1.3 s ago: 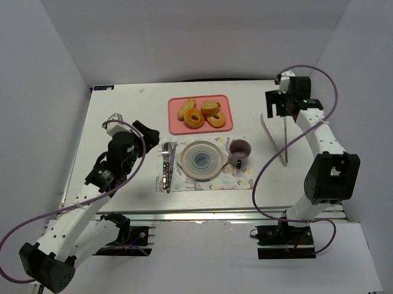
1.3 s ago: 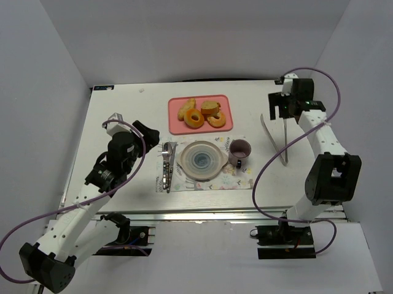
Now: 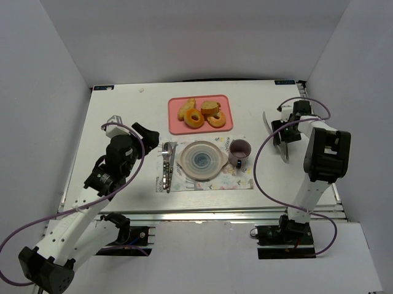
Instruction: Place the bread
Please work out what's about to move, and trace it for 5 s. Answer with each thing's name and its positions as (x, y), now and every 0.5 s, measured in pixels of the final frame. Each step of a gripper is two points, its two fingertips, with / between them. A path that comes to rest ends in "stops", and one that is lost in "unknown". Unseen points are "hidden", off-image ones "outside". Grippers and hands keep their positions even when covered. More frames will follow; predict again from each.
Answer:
metal tongs: (279, 137) (271, 121) (243, 101) (216, 102) (211, 104) (207, 106) (204, 109) (203, 109) (202, 109) (199, 102) (207, 112)
oblong bread piece: (186, 108) (186, 108) (186, 108) (186, 108) (186, 108) (186, 108) (186, 109) (185, 109) (183, 109) (175, 101) (176, 112)
robot's right gripper: (275, 144)/(287, 142) (275, 134)/(280, 133) (237, 105)/(245, 99) (217, 111)/(224, 108) (210, 109)/(217, 108) (205, 113)/(213, 113) (201, 113)/(209, 114) (201, 113)/(206, 114) (201, 113)/(203, 114) (198, 99)/(199, 100) (219, 139)/(221, 138)

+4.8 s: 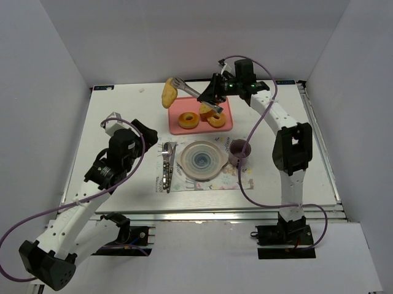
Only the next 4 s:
metal tongs: (197, 96) (215, 126) (226, 144) (236, 145) (246, 133) (257, 121) (273, 127) (279, 138) (282, 144)
oblong bread piece: (169, 93) (184, 128) (198, 148) (204, 155) stops
robot's left gripper: (141, 142)/(155, 131) (137, 140)/(150, 129) (137, 143)/(150, 133) (132, 144)/(145, 133) (135, 143)/(148, 133) (136, 142)/(149, 132) (138, 142)/(152, 132) stops
robot's right gripper: (198, 99)/(200, 100) (223, 147)/(225, 147) (233, 163)/(235, 162) (230, 157)/(235, 156) (230, 143)/(235, 141) (262, 125)/(268, 124) (282, 144)/(291, 144) (277, 152)/(293, 151) (286, 111)/(307, 109)

